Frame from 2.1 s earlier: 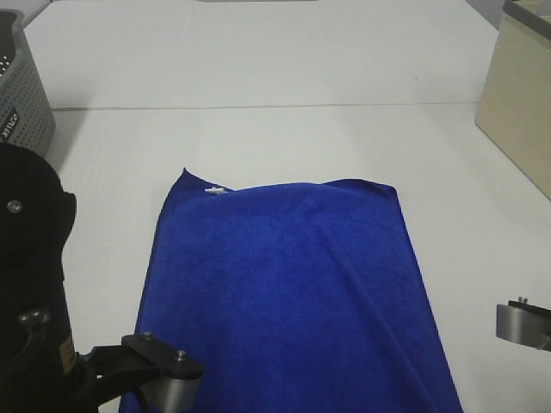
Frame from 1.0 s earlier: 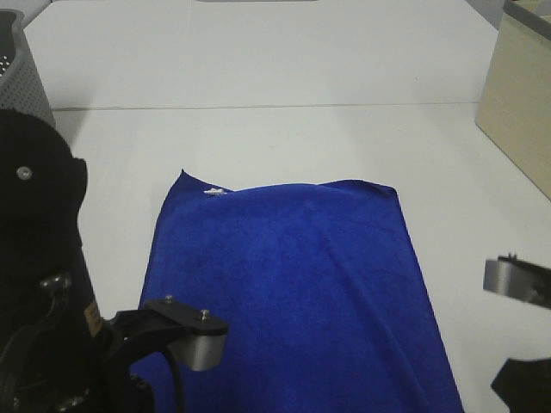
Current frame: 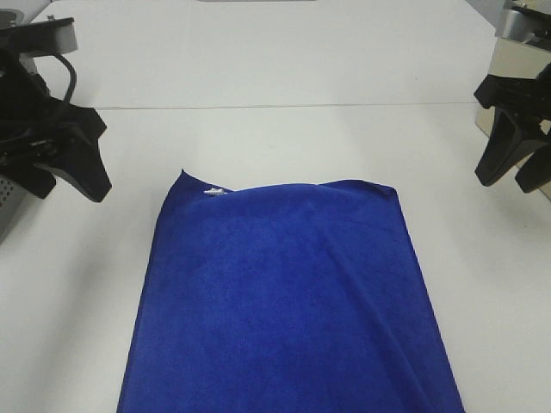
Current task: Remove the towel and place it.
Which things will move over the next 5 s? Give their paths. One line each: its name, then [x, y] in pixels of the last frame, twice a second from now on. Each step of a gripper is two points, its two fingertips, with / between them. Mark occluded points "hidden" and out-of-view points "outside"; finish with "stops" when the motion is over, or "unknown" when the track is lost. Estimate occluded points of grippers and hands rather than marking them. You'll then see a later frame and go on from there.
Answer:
left gripper: [44, 197]/[100, 201] [44, 188]/[95, 190] [59, 183]/[107, 185] [89, 180]/[133, 181] [112, 198]/[152, 198] [123, 207]/[161, 205] [131, 210]/[168, 205] [139, 208]/[176, 202] [150, 205]/[188, 200] [176, 199]/[212, 201] [194, 198]/[198, 197]
right gripper: [485, 185]/[525, 192] [449, 163]/[492, 171] [436, 161]/[502, 171] [415, 196]/[481, 206] [397, 197]/[458, 207] [387, 190]/[446, 202] [380, 186]/[438, 199] [371, 186]/[427, 199] [359, 187]/[413, 199] [340, 192]/[385, 196] [364, 198]/[371, 196]

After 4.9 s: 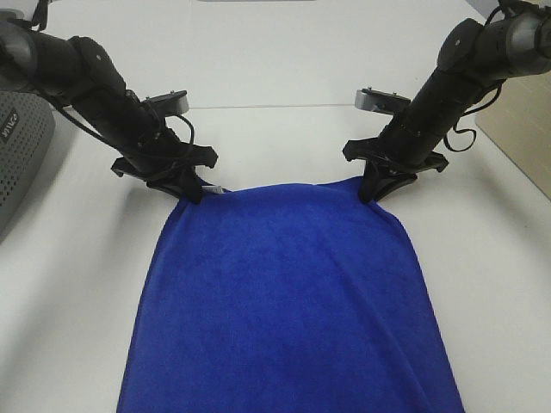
blue towel: [288, 305] [287, 294] [285, 282] [279, 271] [276, 265] [273, 259] [272, 265] [272, 270] [272, 276] stops
left gripper: [194, 202]/[198, 201] [193, 173]/[197, 172] [192, 144]/[197, 143] [191, 120]/[196, 117] [198, 107]/[203, 104] [205, 95]/[210, 90] [208, 111]/[213, 106] [208, 121]/[214, 116] [194, 124]/[210, 115] [186, 123]/[205, 112] [174, 101]/[192, 98]
right gripper: [364, 202]/[371, 200] [363, 167]/[370, 165] [363, 131]/[368, 130] [357, 107]/[362, 106] [346, 94]/[351, 96] [335, 82]/[339, 86] [332, 87]/[335, 92] [331, 93]/[335, 99] [330, 98]/[340, 109] [331, 100]/[344, 113] [339, 93]/[365, 94]

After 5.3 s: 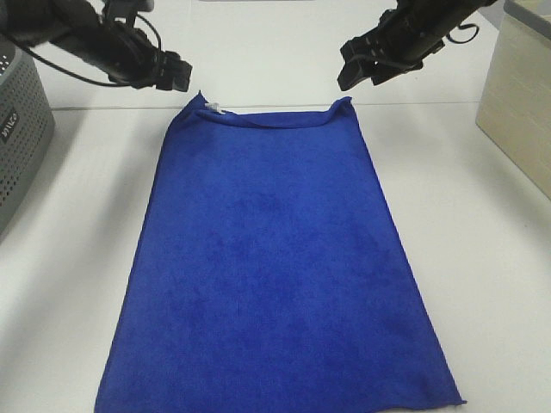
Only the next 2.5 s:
left gripper: [167, 89]/[185, 90] [81, 18]/[125, 26] outside outside outside outside
right gripper: [343, 89]/[376, 83] [416, 41]/[466, 36] outside outside outside outside

